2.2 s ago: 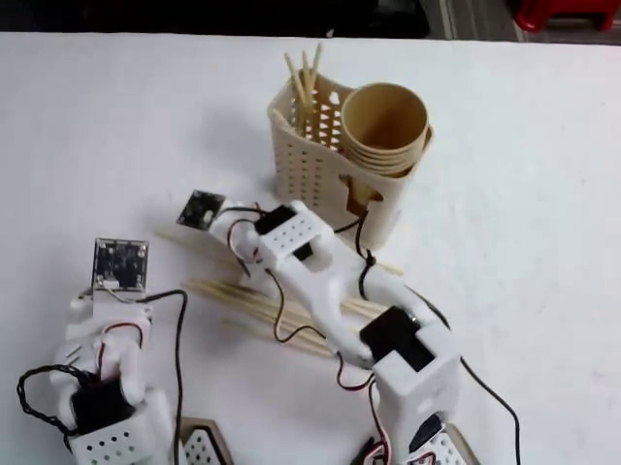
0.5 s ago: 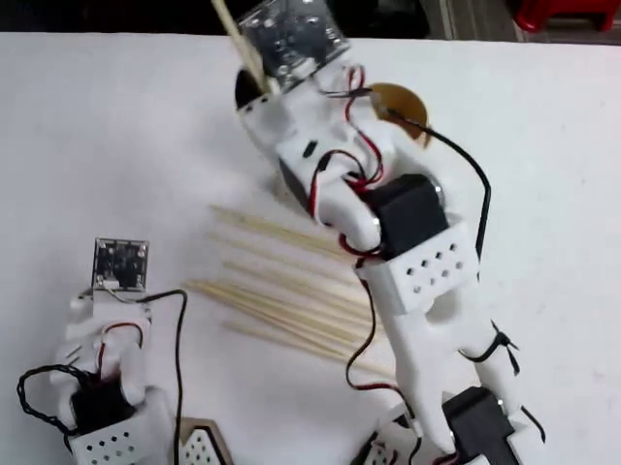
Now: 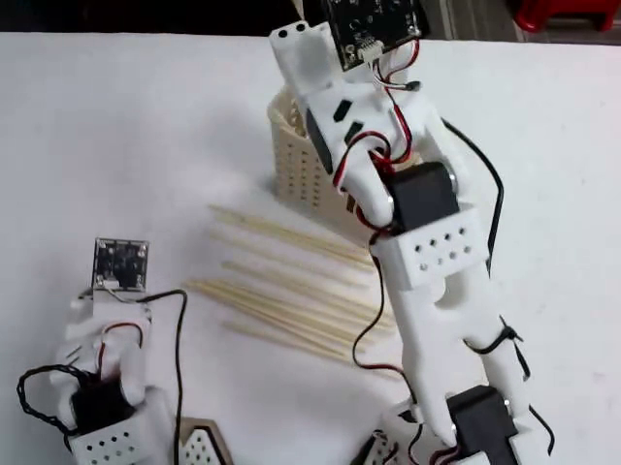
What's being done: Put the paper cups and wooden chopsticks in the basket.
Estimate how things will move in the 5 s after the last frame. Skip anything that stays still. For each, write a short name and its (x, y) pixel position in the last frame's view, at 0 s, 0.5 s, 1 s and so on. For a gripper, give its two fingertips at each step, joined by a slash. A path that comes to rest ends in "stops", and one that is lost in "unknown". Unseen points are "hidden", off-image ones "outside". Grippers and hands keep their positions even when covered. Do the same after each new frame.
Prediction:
wooden chopstick: (316, 46) (308, 65) (311, 78) (330, 121) stops
wooden chopstick: (268, 319) (268, 319) (268, 319) (268, 319) (268, 319) (268, 319) (268, 319) (268, 318) (267, 307) (263, 290) (253, 285)
wooden chopstick: (276, 316) (276, 316) (276, 316) (276, 316) (276, 316) (276, 316) (276, 316) (277, 315) (278, 305) (274, 290) (266, 286)
wooden chopstick: (311, 351) (311, 351) (311, 351) (311, 351) (311, 351) (311, 351) (311, 351) (313, 346) (313, 322) (305, 292) (301, 294)
wooden chopstick: (301, 309) (301, 309) (301, 309) (301, 309) (301, 309) (301, 309) (301, 309) (301, 309) (303, 304) (306, 297) (306, 297)
left gripper: (109, 302)/(118, 302) (109, 302)/(118, 302) (109, 302)/(118, 302) (109, 302)/(118, 302) (99, 260)/(113, 262) (171, 265)/(185, 293) (243, 271)/(258, 324) (266, 287)/(278, 335) (277, 291)/(284, 320) (276, 286)/(279, 295) (262, 280)/(265, 289)
right gripper: (305, 0)/(317, 0) (291, 40)/(311, 37) (303, 70)/(330, 59) (321, 118)/(361, 107) (396, 201)/(425, 196) (443, 199)/(466, 198) (490, 197)/(507, 201) (494, 198)/(511, 202) stops

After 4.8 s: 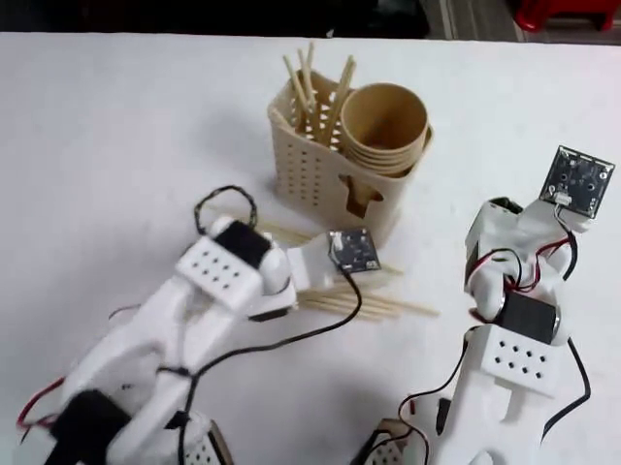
wooden chopstick: (258, 285) (252, 279) (270, 230) (282, 123) (311, 73) (328, 78) (316, 119) (308, 143) stops
wooden chopstick: (270, 286) (265, 282) (279, 263) (291, 271) stops
wooden chopstick: (301, 292) (301, 296) (303, 297) (310, 303) (307, 310) stops
wooden chopstick: (306, 297) (306, 297) (306, 298) (306, 304) (309, 320) stops
left gripper: (269, 281)/(272, 290) (262, 272)/(265, 281) (284, 217)/(290, 226) (294, 99)/(305, 107) (320, 36)/(331, 41) (328, 40)/(344, 51) (277, 83)/(316, 122) (249, 139)/(294, 196) (255, 197)/(289, 250) (267, 228)/(297, 269) (279, 254)/(301, 282)

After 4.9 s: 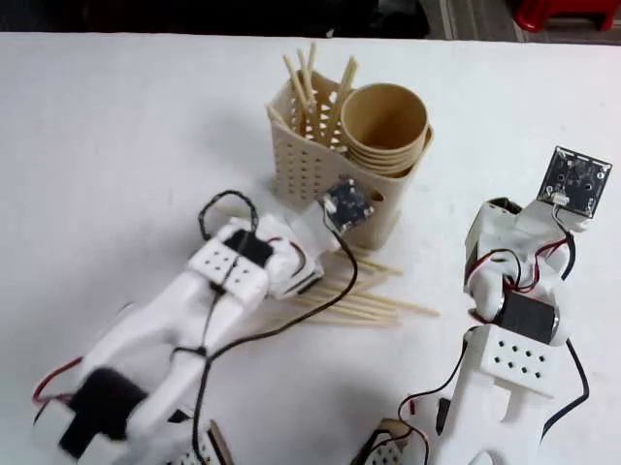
wooden chopstick: (291, 271) (289, 266) (268, 257) (290, 158) (303, 135) (315, 131) (324, 128) stops
left gripper: (278, 252)/(303, 285) (285, 262)/(293, 270) (272, 245)/(278, 253) (301, 133)/(311, 142) (300, 95)/(323, 106) (293, 76)/(329, 89) (285, 78)/(332, 95) (282, 171)/(318, 197) (278, 263)/(304, 299) (289, 285)/(307, 318) (304, 290)/(314, 316)

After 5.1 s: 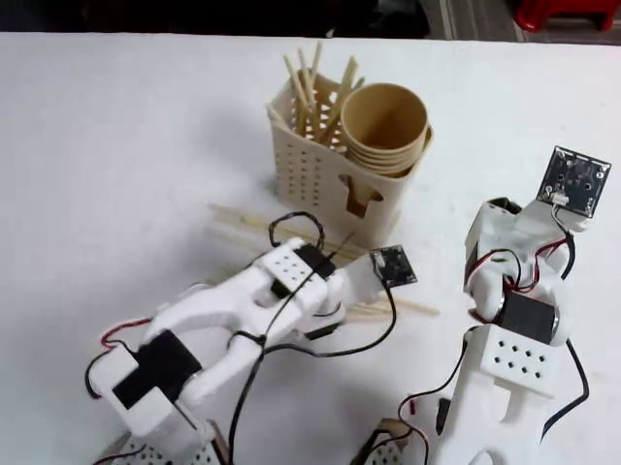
wooden chopstick: (292, 299) (286, 290) (269, 254) (291, 124) (311, 63) (319, 95) (321, 121) stops
wooden chopstick: (310, 295) (309, 280) stops
wooden chopstick: (303, 310) (298, 297) (298, 297) (298, 297) (298, 297) (298, 297) (298, 297) (298, 297) (298, 299) (299, 301) (300, 304)
left gripper: (307, 291)/(315, 316) (302, 283)/(306, 293) (281, 239)/(287, 248) (300, 98)/(310, 104) (315, 29)/(326, 34) (297, 43)/(329, 55) (257, 116)/(307, 152) (246, 209)/(288, 262) (269, 264)/(294, 309) (278, 270)/(297, 310) (287, 277)/(300, 312)

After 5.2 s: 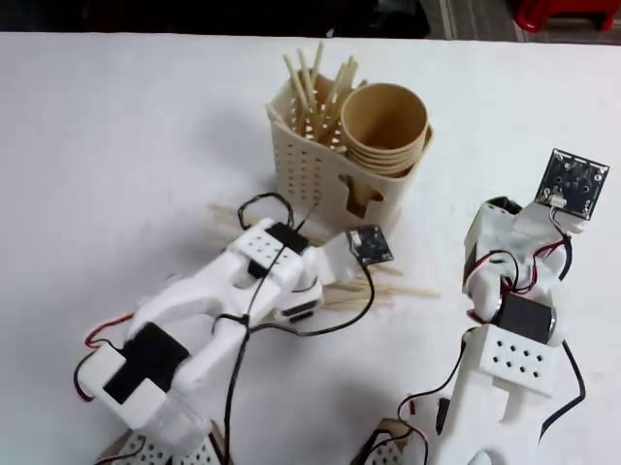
wooden chopstick: (304, 294) (292, 292) (281, 290) (296, 241) (328, 161) (337, 72) (328, 74) (315, 117) stops
left gripper: (290, 279)/(301, 312) (285, 281)/(293, 304) (280, 282)/(285, 296) (297, 234)/(302, 244) (327, 153)/(335, 163) (348, 46)/(359, 54) (334, 25)/(352, 34) (253, 65)/(291, 78) (143, 145)/(168, 149) (129, 216)/(148, 217) (118, 273)/(132, 271)
right gripper: (496, 198)/(511, 201) (496, 198)/(511, 201) (496, 198)/(511, 201) (496, 198)/(511, 201) (496, 198)/(511, 201) (496, 198)/(511, 201) (496, 198)/(511, 201) (496, 198)/(511, 201) (493, 196)/(508, 200) (478, 190)/(493, 192) (424, 202)/(439, 198)

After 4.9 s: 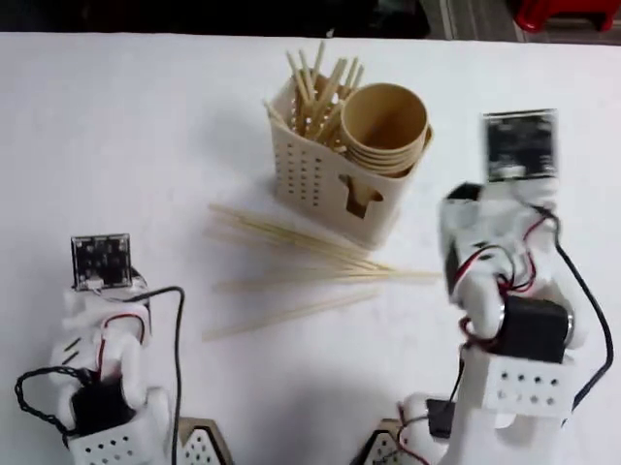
wooden chopstick: (334, 122) (334, 122) (334, 122) (337, 118) (342, 110) (340, 112) (338, 116) (336, 119) hidden hidden hidden
wooden chopstick: (303, 141) (303, 141) (303, 141) (306, 137) (312, 127) (310, 129) hidden hidden hidden (303, 141) (301, 139)
wooden chopstick: (325, 135) (325, 135) (325, 135) (328, 129) (334, 120) (333, 122) hidden hidden hidden hidden hidden
wooden chopstick: (317, 118) (317, 118) (317, 118) (320, 113) (325, 103) (323, 106) hidden hidden hidden hidden hidden
wooden chopstick: (322, 122) (322, 122) (322, 122) (325, 117) (330, 107) (329, 109) hidden hidden hidden hidden hidden
wooden chopstick: (291, 232) (291, 232) hidden (291, 232) (291, 234) (287, 239) (279, 235) (271, 231) (264, 228) stops
wooden chopstick: (320, 247) (320, 247) hidden (320, 247) (320, 248) (318, 252) hidden hidden hidden (309, 63) (300, 78)
beige perforated basket: (347, 163) (347, 163) (347, 163) (350, 159) (356, 152) (354, 154) (351, 157) (349, 160) stops
stack of brown paper cups: (384, 130) (384, 130) (384, 130) (388, 124) (396, 114) (393, 117) (390, 122) (387, 126) (384, 130) hidden hidden
right gripper: (466, 185)/(481, 185) (309, 253)/(324, 231) (258, 264)/(272, 231) (251, 238)/(263, 211) (251, 234)/(259, 215) (248, 221)/(253, 212) (240, 166)/(248, 158) (233, 111)/(243, 103) (233, 42)/(245, 37) (293, 8)/(307, 4) (276, 39)/(291, 33)

